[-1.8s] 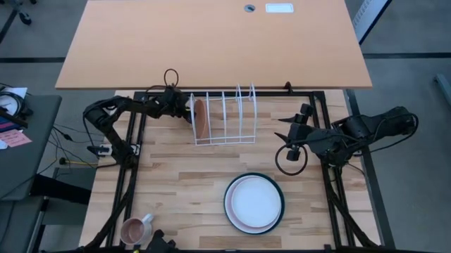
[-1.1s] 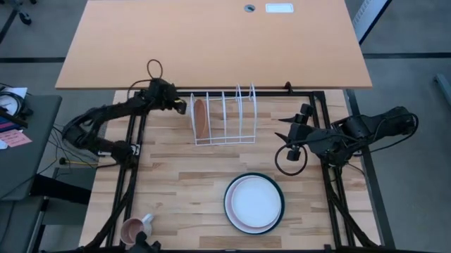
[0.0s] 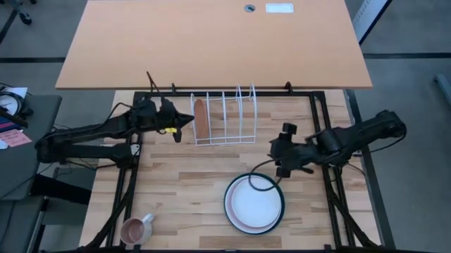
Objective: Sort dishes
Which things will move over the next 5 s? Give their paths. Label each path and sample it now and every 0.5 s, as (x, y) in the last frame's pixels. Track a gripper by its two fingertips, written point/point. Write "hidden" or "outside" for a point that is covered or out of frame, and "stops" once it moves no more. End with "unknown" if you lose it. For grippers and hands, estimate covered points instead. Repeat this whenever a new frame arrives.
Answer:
robot's left gripper: (194, 118)/(194, 118) (198, 130)/(198, 131) (198, 149)/(198, 149) (193, 163)/(193, 163) (191, 160)/(191, 161) stops
robot's right gripper: (267, 154)/(269, 143) (276, 168)/(279, 157) (278, 188)/(281, 177) (270, 193)/(274, 183) (269, 195)/(274, 186) (269, 192)/(275, 183) (269, 190)/(275, 182) (267, 185)/(273, 176) (267, 189)/(273, 180) (269, 187)/(274, 179) (265, 184)/(270, 177)

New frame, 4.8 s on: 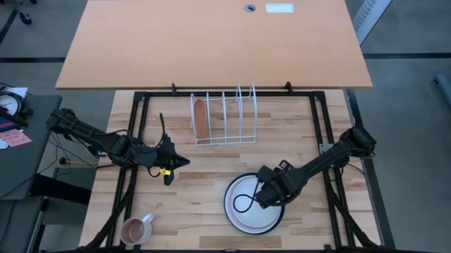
robot's right gripper: (266, 183)/(272, 176) (263, 183)/(269, 176) (265, 187)/(270, 180) (266, 184)/(267, 182) (265, 179)/(265, 179) (264, 176)/(264, 176) (263, 178)/(264, 177) (261, 180)/(262, 178) (261, 184)/(264, 180) (270, 190)/(274, 185) (271, 187)/(273, 185)

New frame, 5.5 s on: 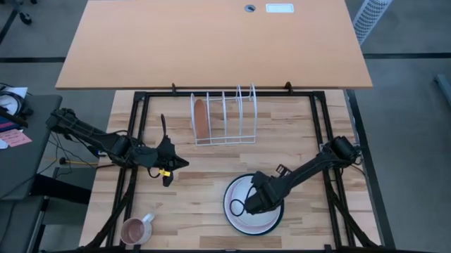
robot's left gripper: (189, 164)/(189, 164) (189, 164)/(189, 164) (189, 165)/(189, 165) (189, 165)/(189, 165) (189, 165)/(189, 165) (189, 165)/(189, 165) (188, 165)/(189, 166) (188, 165)/(188, 166) (188, 165)/(189, 166) (211, 177)/(211, 181) (231, 178)/(232, 190)

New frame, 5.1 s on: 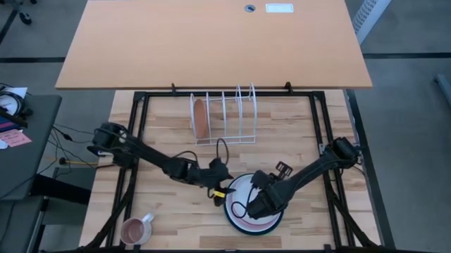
small white plate: (255, 199) (255, 199) (254, 200) (252, 202) (248, 206) (226, 225) (175, 246) (162, 221) (165, 188) (189, 175) (209, 164)
robot's left gripper: (233, 178)/(236, 190) (241, 180)/(243, 190) (241, 180)/(241, 181) (243, 183)/(243, 183) (239, 180)/(239, 180) (220, 192)/(220, 192) (186, 232)/(186, 232) (165, 195)/(165, 195) (196, 153)/(196, 153) (213, 148)/(213, 148) (222, 141)/(222, 141)
robot's right gripper: (271, 178)/(271, 178) (271, 178)/(271, 178) (271, 179)/(271, 179) (261, 189)/(263, 187) (259, 191)/(260, 188) (272, 208)/(273, 205) (271, 210)/(273, 207) (262, 197)/(264, 194) (261, 195)/(262, 192) (265, 202)/(266, 198) (265, 203)/(266, 199)

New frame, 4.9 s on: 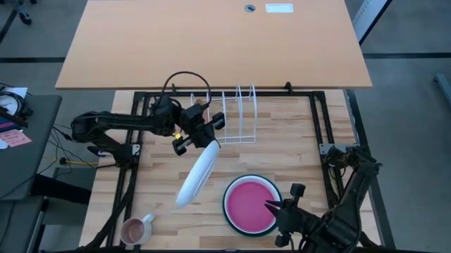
small white plate: (198, 174) (240, 139) (226, 133) (213, 142) (212, 151) (212, 154) (211, 150) (209, 147) (208, 149) (209, 154) (210, 159)
robot's left gripper: (219, 147)/(219, 147) (232, 116)/(232, 116) (200, 110)/(200, 110) (191, 132)/(191, 132) (192, 138)/(192, 138) (192, 137)/(192, 137) (192, 136)/(192, 136) (190, 133)/(190, 133) (187, 137)/(187, 137) (188, 139)/(188, 139) (191, 143)/(191, 143)
robot's right gripper: (265, 203)/(266, 200) (265, 202)/(266, 199) (262, 196)/(262, 193) (262, 198)/(263, 195) (261, 195)/(262, 192) (260, 195)/(261, 191) stops

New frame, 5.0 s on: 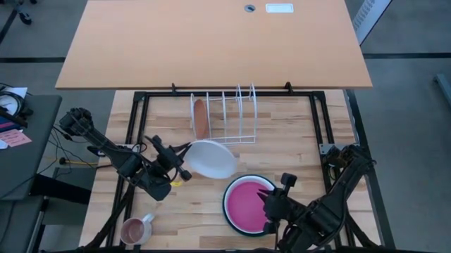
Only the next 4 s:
small white plate: (210, 160) (214, 167) (215, 181) (216, 179) (218, 175) (220, 174) (223, 173) stops
robot's left gripper: (191, 143)/(191, 143) (196, 149)/(196, 149) (201, 160)/(201, 160) (200, 156)/(200, 156) (201, 155)/(201, 155) (205, 155)/(205, 155) (206, 150)/(206, 150) stops
robot's right gripper: (258, 191)/(259, 188) (259, 192)/(260, 189) (262, 196)/(262, 193) (250, 178)/(251, 175) (247, 182)/(249, 179) (248, 188)/(251, 182) (245, 192)/(253, 177) (243, 181)/(251, 168) (244, 175)/(252, 164)

